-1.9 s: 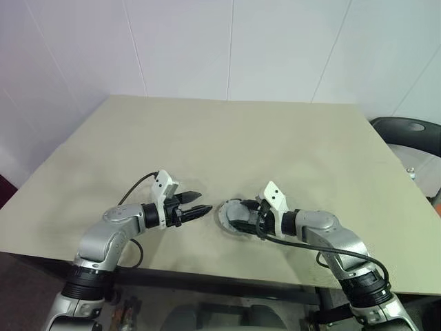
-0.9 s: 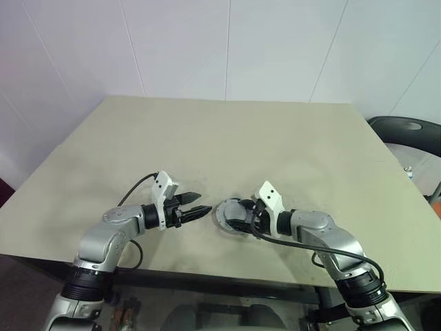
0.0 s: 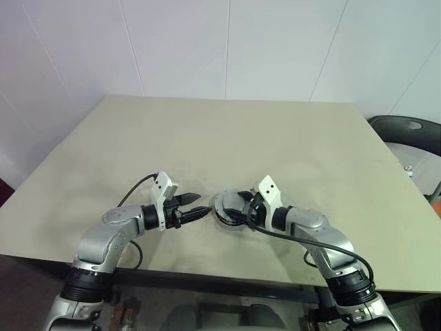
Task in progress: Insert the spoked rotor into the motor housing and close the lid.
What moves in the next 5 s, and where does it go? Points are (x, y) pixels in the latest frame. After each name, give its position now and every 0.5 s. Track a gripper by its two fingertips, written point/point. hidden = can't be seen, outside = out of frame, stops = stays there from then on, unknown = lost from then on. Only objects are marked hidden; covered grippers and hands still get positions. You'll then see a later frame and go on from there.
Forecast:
left gripper: (213, 208)/(202, 196) (213, 209)/(202, 197) (212, 210)/(201, 197) (213, 210)/(202, 198) (213, 208)/(202, 197) (214, 207)/(203, 195) (214, 205)/(203, 193) (215, 205)/(204, 193) (215, 205)/(203, 193) (215, 205)/(204, 192) (219, 196)/(215, 192)
right gripper: (223, 210)/(237, 192) (225, 213)/(237, 195) (227, 217)/(238, 198) (226, 216)/(238, 197) (227, 218)/(237, 198) (228, 220)/(237, 199) (226, 220)/(236, 199) (224, 214)/(236, 196) stops

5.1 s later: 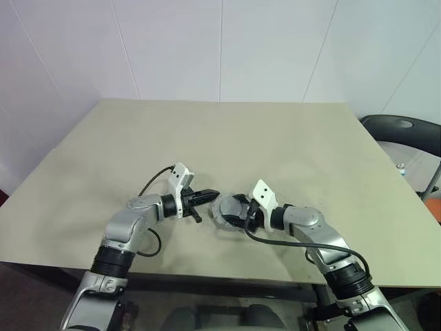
round gray lid: (230, 210) (230, 210) (231, 210) (233, 211) (234, 211) (237, 209) (242, 207) stops
round gray motor housing: (229, 214) (230, 214) (230, 214) (232, 215) (233, 215) (237, 213) (241, 211) stops
left gripper: (220, 194)/(218, 192) (220, 205)/(218, 202) (226, 202)/(224, 200) (228, 202)/(226, 200) (229, 203)/(227, 201) (230, 203)/(228, 201) (231, 203)/(229, 201) (230, 203)/(228, 201) (228, 203)/(226, 201) (228, 206)/(225, 204) (226, 208)/(224, 205)
right gripper: (221, 216)/(232, 196) (221, 216)/(232, 197) (222, 217)/(233, 197) (223, 217)/(234, 197) (224, 217)/(235, 197) (229, 206)/(243, 187) (237, 189)/(253, 174) (240, 188)/(256, 175) (267, 211)/(277, 203) (258, 223)/(266, 218) (252, 218)/(258, 218)

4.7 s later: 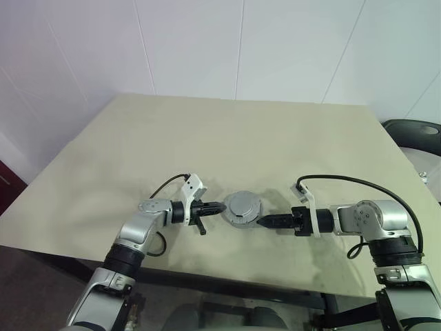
round gray lid: (243, 207) (240, 207) (238, 206) (236, 206) (233, 207) (228, 206) (220, 203) (215, 201) stops
round gray motor housing: (242, 210) (240, 210) (237, 209) (236, 208) (232, 210) (228, 209) (220, 206) (216, 204) stops
left gripper: (227, 207)/(225, 205) (226, 208)/(224, 206) (225, 209)/(223, 207) (225, 210)/(223, 208) (208, 197)/(206, 195) (190, 191)/(188, 190) (181, 196)/(179, 197) (176, 199)/(174, 201) stops
right gripper: (256, 221)/(263, 220) (249, 215)/(255, 216) (241, 209)/(247, 212) (235, 204)/(240, 209) (233, 203)/(238, 209) (230, 199)/(235, 208) (223, 193)/(228, 204) (219, 189)/(223, 202) stops

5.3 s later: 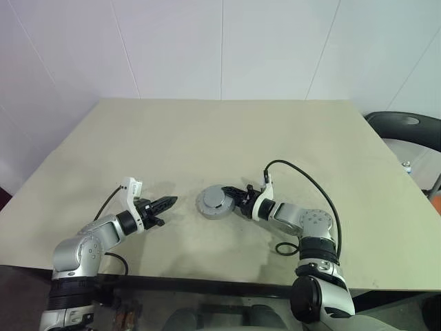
round gray lid: (215, 200) (215, 200) (214, 189) (213, 177) (212, 168) (215, 166) (214, 168) (215, 173) (214, 174) (214, 166) (207, 168)
round gray motor housing: (216, 203) (216, 203) (214, 192) (213, 181) (212, 172) (215, 171) (214, 172) (215, 177) (214, 177) (214, 170) (207, 172)
left gripper: (178, 197)/(175, 199) (178, 197)/(175, 199) (181, 187)/(178, 191) (184, 178)/(181, 183) (194, 174)/(189, 180) (210, 162)/(204, 174) (210, 158)/(205, 175) (214, 165)/(208, 182) (213, 161)/(208, 179) (220, 157)/(214, 174) (216, 159)/(212, 174)
right gripper: (221, 188)/(223, 201) (221, 188)/(223, 201) (221, 177)/(223, 191) (221, 167)/(222, 181) (220, 158)/(221, 172) (223, 156)/(224, 170) (222, 158)/(223, 172) (221, 162)/(223, 176) (221, 162)/(222, 176) (223, 155)/(223, 170) (216, 157)/(218, 172)

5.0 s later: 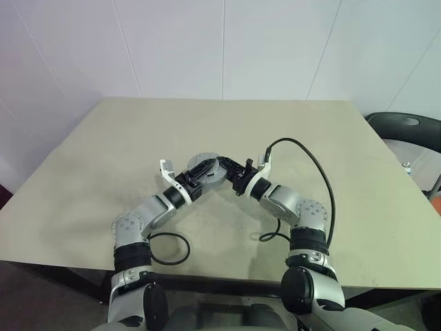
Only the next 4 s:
round gray lid: (207, 168) (206, 167) (203, 169) (152, 160) (102, 170) (86, 183) (69, 189) (66, 192) (66, 195)
round gray motor housing: (207, 172) (206, 170) (204, 173) (153, 163) (103, 172) (88, 186) (70, 192) (67, 196) (68, 198)
left gripper: (216, 159)/(212, 174) (215, 157)/(210, 172) (212, 161)/(207, 175) (160, 152)/(158, 166) (114, 161)/(113, 175) (104, 175)/(101, 187) (78, 183)/(69, 198) (52, 179)/(41, 187) (112, 152)/(96, 146)
right gripper: (216, 157)/(218, 172) (215, 156)/(216, 170) (212, 159)/(215, 175) (212, 168)/(217, 182) (214, 174)/(220, 187) (214, 178)/(221, 189) (209, 181)/(217, 192) (210, 180)/(217, 189) (214, 170)/(219, 175)

